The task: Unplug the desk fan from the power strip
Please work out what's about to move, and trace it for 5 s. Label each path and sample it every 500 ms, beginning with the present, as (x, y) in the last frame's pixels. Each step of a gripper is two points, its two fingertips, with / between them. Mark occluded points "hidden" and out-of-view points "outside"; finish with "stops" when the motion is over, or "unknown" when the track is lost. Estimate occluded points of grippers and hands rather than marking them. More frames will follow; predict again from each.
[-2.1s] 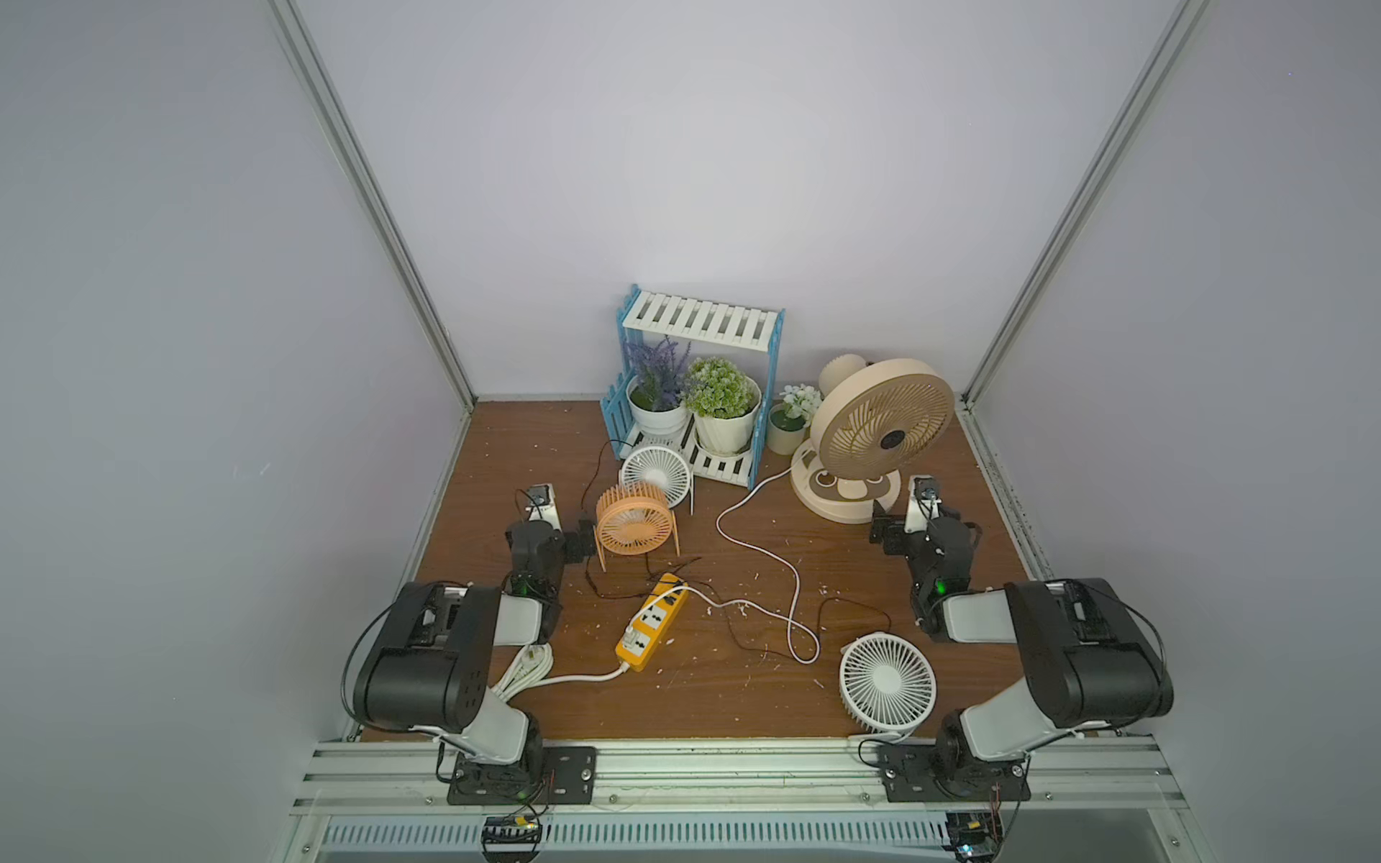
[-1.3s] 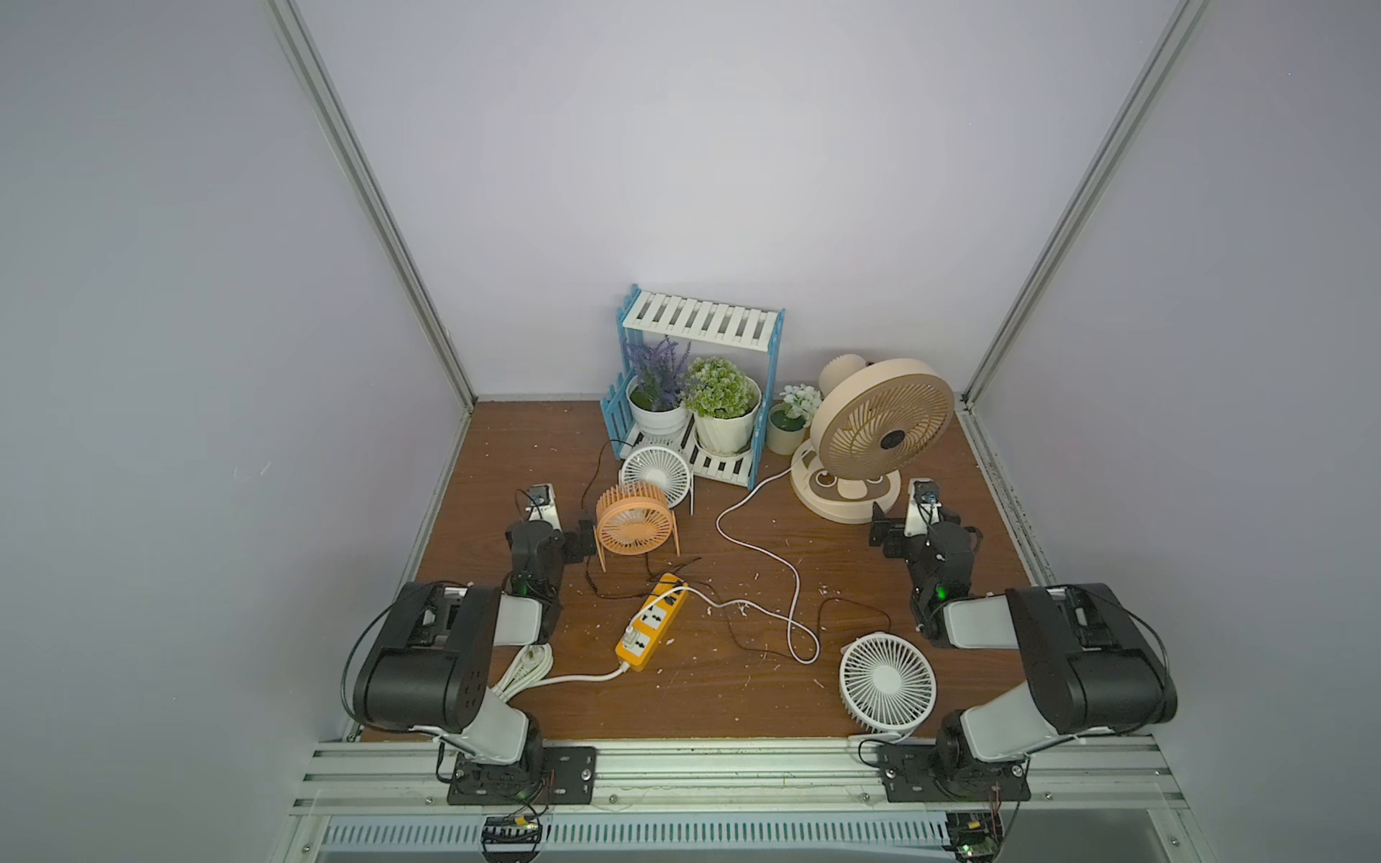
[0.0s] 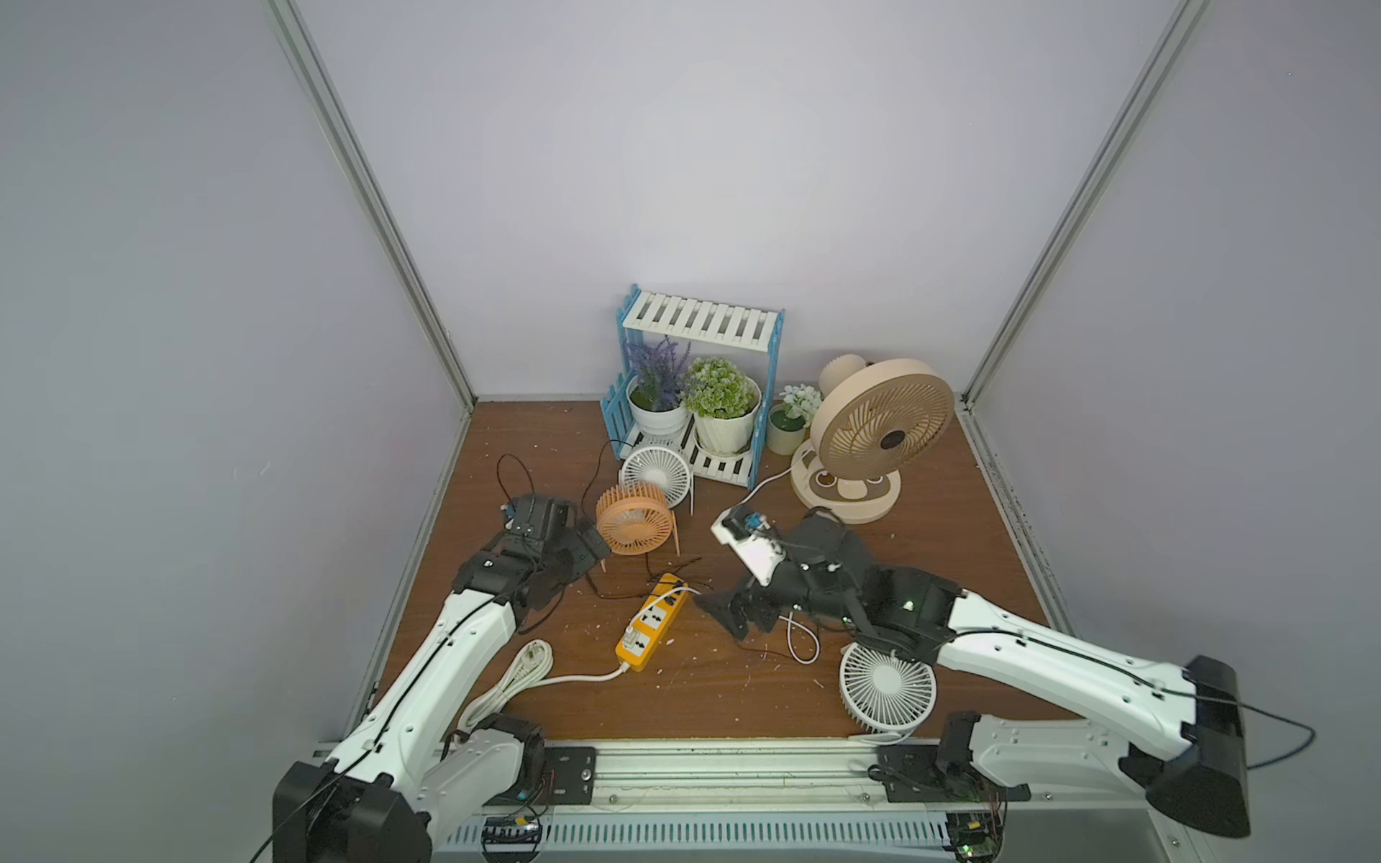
robot's left gripper: (554, 576)/(598, 540) (550, 647)/(578, 597) (566, 658)/(582, 614) (586, 673)/(598, 639) (596, 682)/(605, 651) (612, 685)/(620, 656) stops
robot's right gripper: (696, 600)/(731, 554) (634, 666)/(657, 624) (623, 637)/(645, 611) (619, 633)/(633, 615) (622, 631)/(633, 618) (621, 635)/(630, 624) stops

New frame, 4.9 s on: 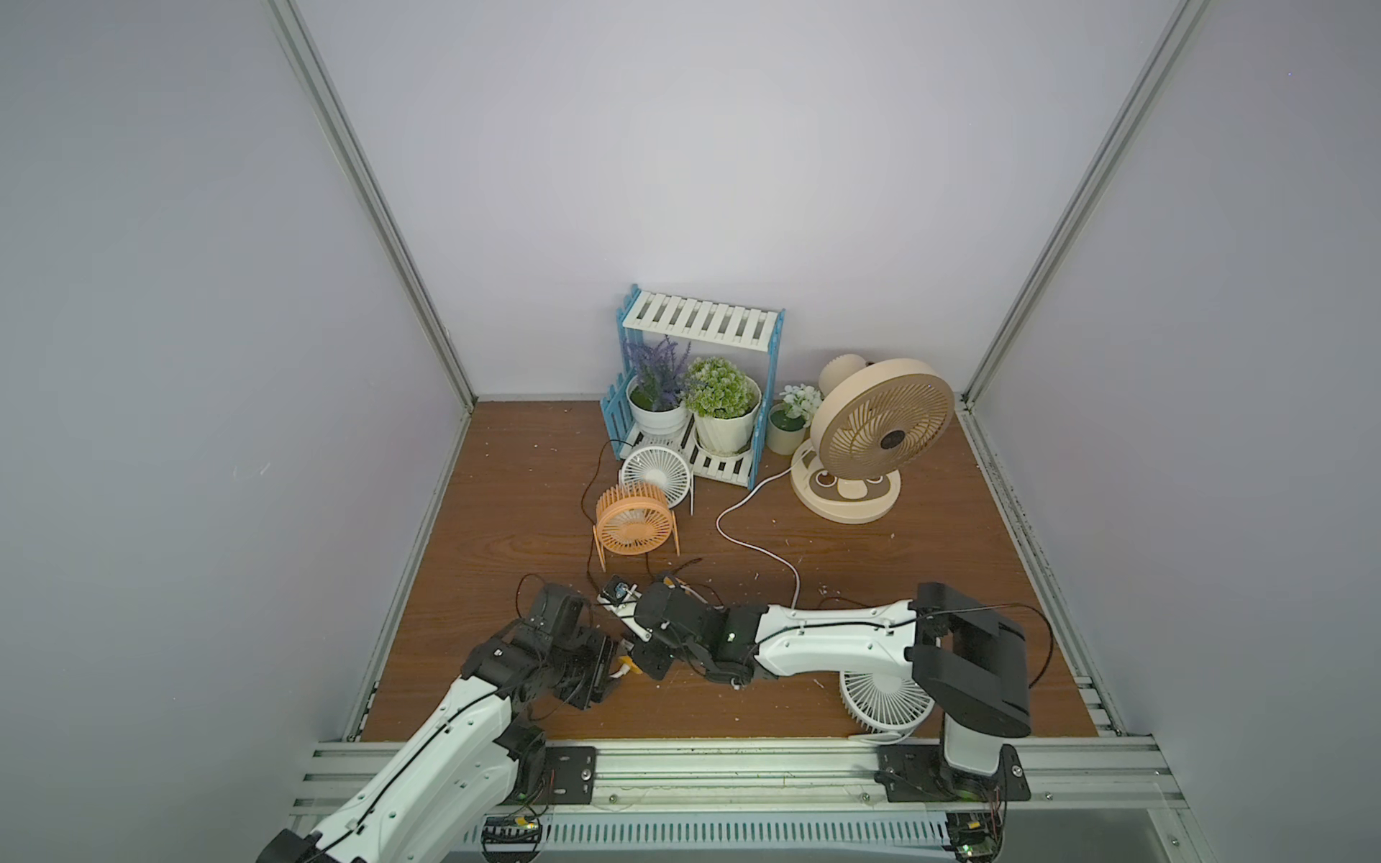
white power plug: hidden hidden (686, 567) hidden hidden hidden (927, 504) (926, 485) stops
robot's left gripper: (620, 681)/(627, 656) (618, 682)/(625, 656) (574, 605)/(598, 571) (588, 540)/(636, 521) (586, 531)/(634, 514) (564, 541)/(614, 520) (563, 538)/(615, 525) (590, 563)/(639, 550) (605, 586)/(648, 575) (618, 603)/(645, 596) (619, 619)/(643, 614)
robot's right gripper: (626, 634)/(628, 631) (617, 619)/(619, 616) (730, 537)/(734, 535) (820, 464)/(823, 464) (902, 403)/(905, 404) (942, 477)/(945, 479) (920, 461)/(956, 489) (745, 555)/(780, 548) (672, 627)/(689, 608) (659, 608)/(673, 592) (654, 604)/(664, 592)

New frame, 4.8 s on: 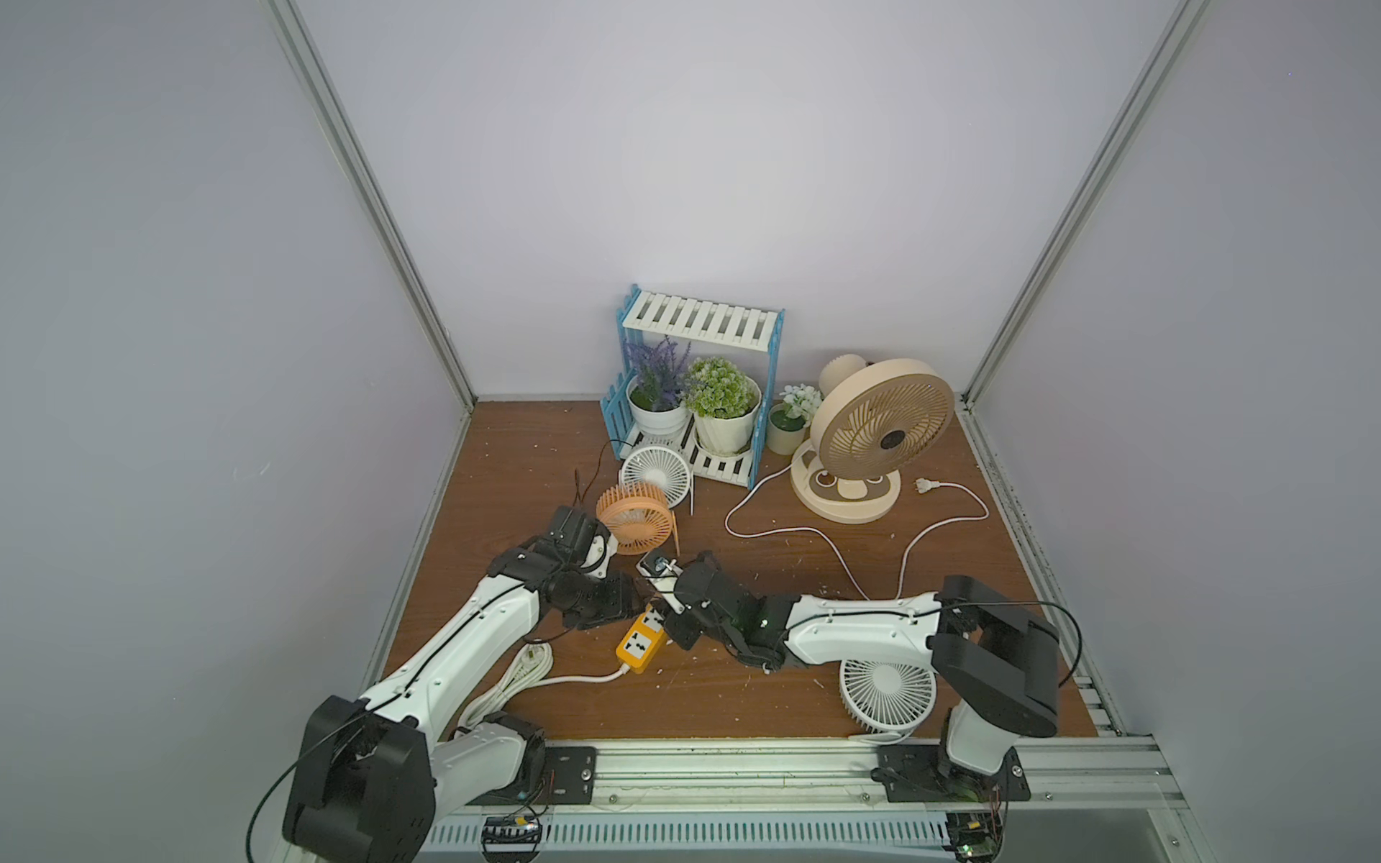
robot's left gripper: (620, 613)/(644, 607) (622, 623)/(645, 617) (626, 625)/(647, 620) (627, 630)/(646, 625) (627, 630)/(645, 626) (627, 631)/(645, 626) (627, 631)/(645, 627) (627, 631)/(646, 628) (625, 631)/(646, 628) (603, 591)/(632, 587) (524, 581)/(555, 565)
robot's right gripper: (654, 604)/(666, 591) (653, 604)/(662, 593) (656, 608)/(664, 598) (658, 605)/(661, 600) (656, 603)/(666, 590) (663, 599)/(663, 599) (661, 599)/(662, 599) (664, 600)/(664, 600) (650, 581)/(650, 581) (618, 557)/(618, 557) (591, 552)/(595, 548)

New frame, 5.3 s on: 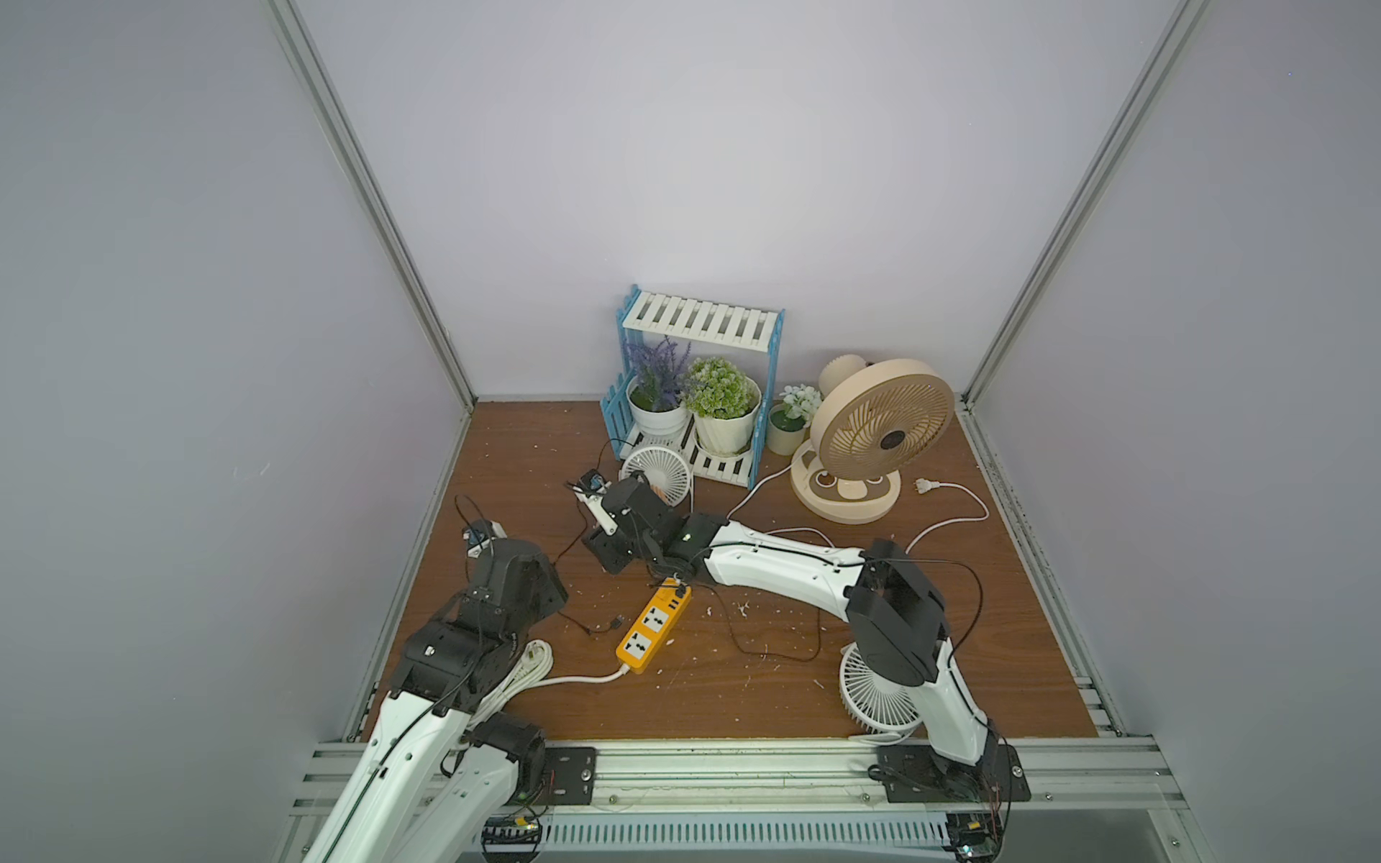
black USB plug: (673, 589) (673, 589) (673, 589) (673, 589) (673, 589) (673, 589) (672, 583) (663, 574) (625, 575) (586, 576) (596, 606)
robot's left gripper: (521, 586)/(553, 569) (602, 583)/(633, 578) (622, 605)/(648, 600) (626, 613)/(649, 609) (626, 621)/(647, 618) (630, 623)/(648, 621) (631, 623)/(646, 621) (630, 622)/(646, 620) (569, 560)/(591, 554) (509, 560)/(532, 549) (525, 564)/(546, 554)
robot's right gripper: (585, 540)/(607, 523) (658, 557)/(676, 538) (685, 592)/(701, 577) (675, 583)/(685, 575) (678, 578)/(680, 576) (679, 576)/(679, 576) (679, 575)/(679, 575) (668, 557)/(668, 557) (618, 524)/(618, 524) (573, 542)/(573, 542) (584, 559)/(601, 542)

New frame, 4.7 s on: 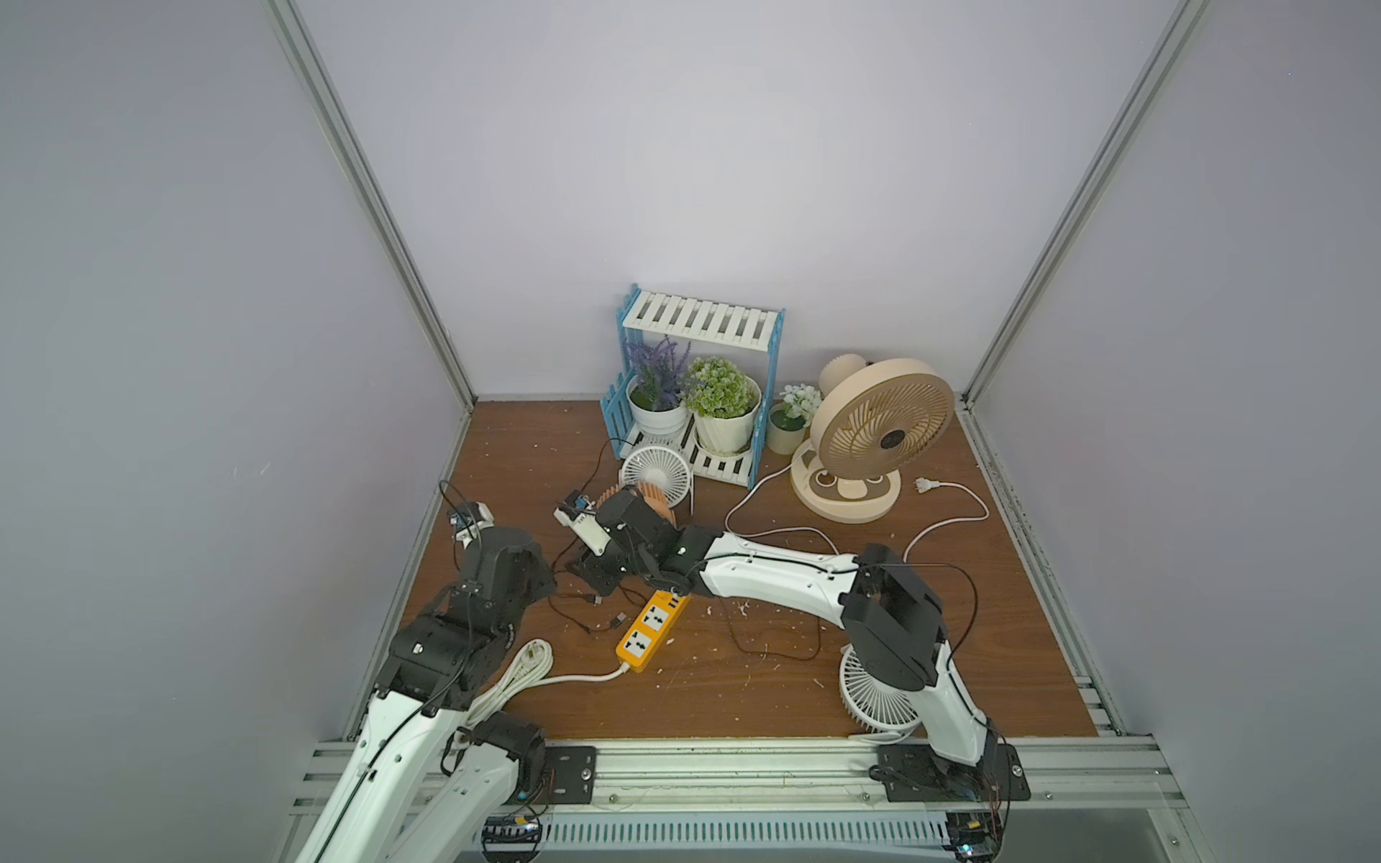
black USB plug: hidden hidden (680, 585) (680, 585) (680, 585) (683, 586) (693, 595) (718, 623) (729, 642) (719, 645) (716, 647)
round white fan: (887, 684) (887, 684) (887, 684) (887, 684) (887, 684) (887, 684) (887, 684) (887, 684) (887, 684) (887, 684) (928, 656)
robot's left gripper: (510, 562)/(533, 551) (548, 569)/(571, 561) (614, 596)/(642, 592) (628, 606)/(657, 602) (631, 617)/(655, 613) (635, 617)/(656, 615) (641, 619)/(660, 616) (638, 616)/(657, 614) (631, 578)/(652, 574) (629, 561)/(651, 557) (628, 561)/(651, 557)
robot's right gripper: (569, 564)/(583, 550) (617, 559)/(635, 542) (680, 583)/(709, 563) (678, 588)/(702, 571) (679, 590)/(691, 581) (683, 591)/(684, 590) (689, 592)/(689, 592) (704, 586)/(704, 586) (780, 643)/(807, 633) (816, 725)/(850, 723) (867, 679)/(903, 686)

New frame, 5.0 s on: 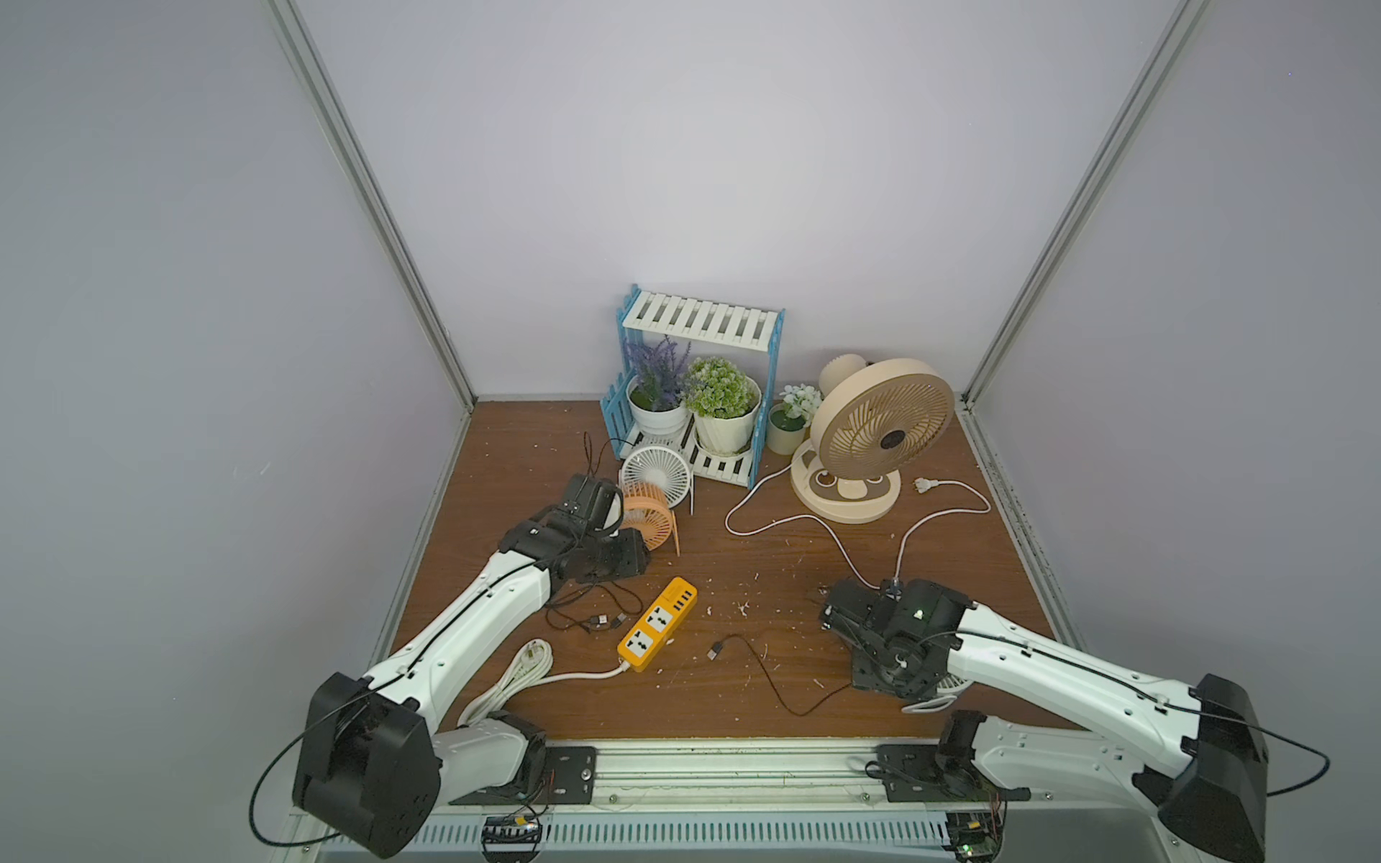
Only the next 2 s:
robot's left gripper: (628, 561)/(651, 557) (616, 553)/(643, 549) (533, 543)/(589, 525) (500, 553)/(555, 536) (501, 548)/(555, 532)
robot's right gripper: (867, 679)/(903, 686) (853, 612)/(887, 617) (953, 528)/(991, 550) (918, 515)/(955, 524) (872, 515)/(920, 514)

